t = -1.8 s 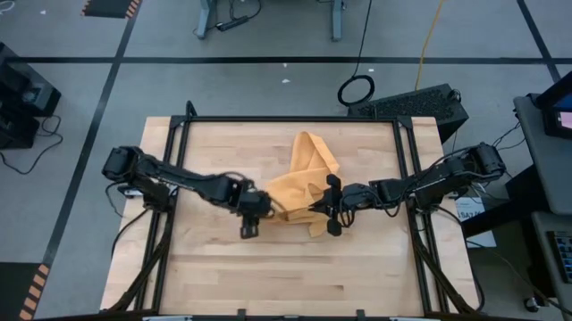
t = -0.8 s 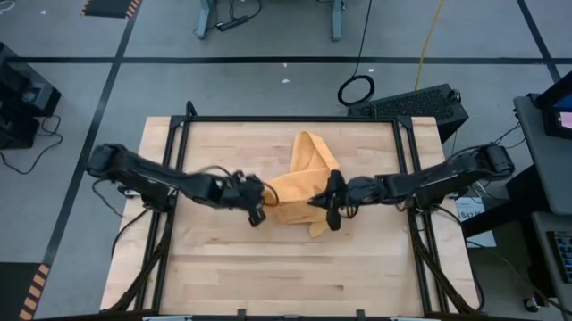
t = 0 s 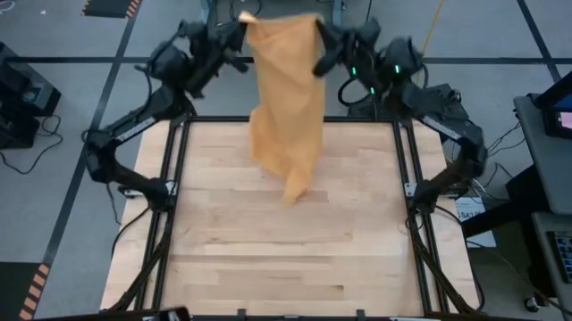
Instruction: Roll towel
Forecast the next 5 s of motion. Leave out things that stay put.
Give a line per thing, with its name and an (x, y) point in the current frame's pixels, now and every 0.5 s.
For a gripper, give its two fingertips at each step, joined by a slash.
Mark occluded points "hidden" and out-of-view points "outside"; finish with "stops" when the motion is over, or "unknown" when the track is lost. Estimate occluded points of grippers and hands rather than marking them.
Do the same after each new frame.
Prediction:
orange towel: (286, 101) (278, 52) (279, 78) (285, 77) (290, 79) (288, 105) (289, 171) (294, 191) (294, 200) (295, 203) (297, 208)
robot's left gripper: (247, 14)/(247, 14) outside (241, 26)/(241, 26) (246, 52)/(246, 52) outside (250, 106)/(250, 106) (237, 179)/(237, 179) (258, 235)/(258, 235) (253, 256)/(253, 256) (260, 258)/(260, 259) (258, 261)/(258, 268)
robot's right gripper: (319, 18)/(319, 18) outside (316, 11)/(316, 11) (307, 36)/(307, 36) outside (330, 56)/(330, 56) (328, 161)/(328, 161) (338, 232)/(338, 232) (334, 255)/(334, 255) (334, 259)/(334, 259) (338, 270)/(338, 270)

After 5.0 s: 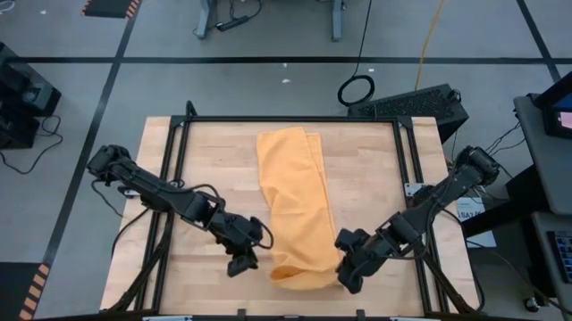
orange towel: (297, 208) (297, 208) (297, 208) (297, 208) (297, 208) (296, 195) (295, 180) (293, 186) stops
robot's left gripper: (258, 261)/(258, 268) (257, 202)/(265, 211) (269, 170)/(272, 174) (248, 133)/(253, 136) (251, 136)/(259, 140) (261, 141)/(261, 141) (264, 90)/(264, 91) (256, 91)/(266, 100) (268, 118)/(276, 124) (284, 129)/(290, 134) (301, 131)/(310, 132)
robot's right gripper: (338, 270)/(338, 270) (337, 266)/(337, 266) (337, 264)/(337, 264) (333, 260)/(333, 260) (333, 260)/(333, 260) (334, 259)/(334, 259) (327, 247)/(327, 247) (324, 247)/(324, 247) (323, 247)/(323, 247) (324, 250)/(324, 250) (327, 254)/(327, 254)

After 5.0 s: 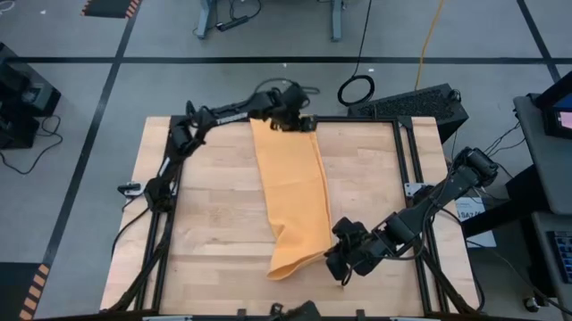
orange towel: (293, 188) (294, 189) (295, 190) (295, 191) (296, 192) (296, 192) (297, 192) (310, 194) (317, 194) stops
robot's left gripper: (301, 131)/(310, 132) (308, 143)/(318, 143) (309, 145)/(323, 145) (308, 154)/(317, 159) (322, 175)/(318, 185) (324, 187)/(315, 195) (323, 191)/(320, 194) (343, 187)/(343, 187) (326, 169)/(325, 182) (301, 178)/(305, 186) (289, 226)/(293, 235)
robot's right gripper: (327, 254)/(327, 254) (328, 255)/(328, 255) (330, 258)/(330, 258) (331, 261)/(331, 261) (331, 261)/(331, 261) (331, 262)/(331, 262) (331, 262)/(331, 262) (331, 262)/(331, 262) (333, 265)/(333, 265) (334, 266)/(334, 266) (340, 262)/(340, 262)

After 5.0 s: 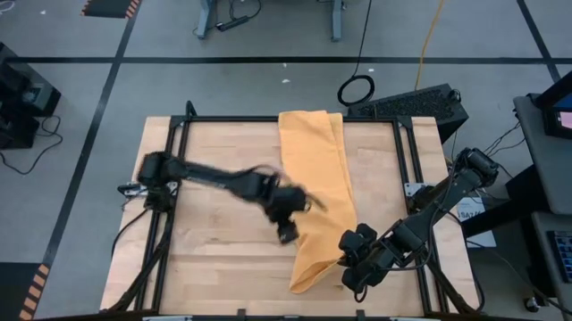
orange towel: (317, 194) (317, 194) (317, 194) (317, 194) (317, 194) (314, 182) (301, 141) (288, 120) (283, 164) (285, 200) (294, 211)
robot's left gripper: (289, 226)/(293, 235) (276, 269)/(280, 281) (290, 266)/(295, 283) (290, 279)/(295, 292) (294, 285)/(294, 286) (282, 259)/(282, 259) (270, 119)/(270, 119) (257, 110)/(257, 110) (227, 202)/(227, 202) (226, 254)/(226, 255) (239, 217)/(238, 231)
robot's right gripper: (340, 262)/(340, 262) (339, 260)/(339, 260) (338, 261)/(338, 261) (339, 257)/(339, 257) (339, 255)/(339, 255) (332, 241)/(332, 241) (321, 111)/(321, 111) (313, 110)/(313, 110) (317, 201)/(317, 201) (316, 261)/(316, 261) (319, 264)/(319, 264)

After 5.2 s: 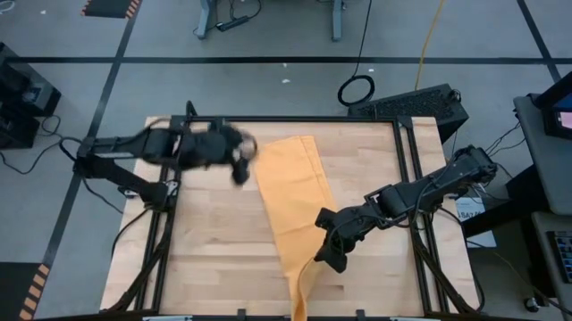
robot's left gripper: (252, 140)/(260, 155) (282, 126)/(287, 134) (275, 133)/(282, 143) (274, 136)/(278, 143) (273, 141)/(274, 144) (274, 135)/(274, 135) (257, 152)/(257, 153) (266, 150)/(267, 153) (270, 147)/(274, 156) (270, 139)/(278, 146) (274, 141)/(280, 146)
robot's right gripper: (316, 260)/(316, 260) (315, 258)/(315, 258) (310, 249)/(310, 249) (308, 245)/(308, 245) (309, 245)/(309, 245) (308, 245)/(308, 245) (306, 245)/(306, 245) (306, 250)/(306, 250) (310, 258)/(310, 258) stops

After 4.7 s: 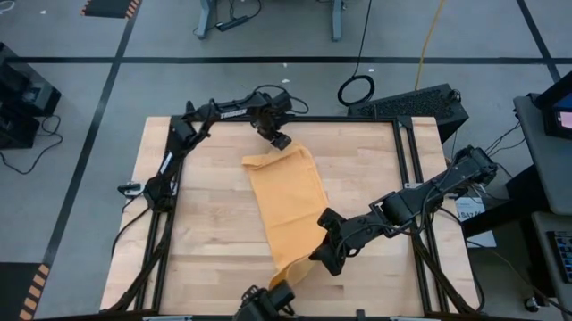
robot's left gripper: (271, 140)/(278, 146) (273, 144)/(278, 148) (275, 145)/(275, 145) (268, 145)/(275, 150) (269, 148)/(276, 152) (274, 146)/(280, 151) (277, 146)/(281, 153) (279, 152)/(281, 155) (282, 146)/(282, 146) (291, 144)/(291, 155) (285, 147)/(285, 155)

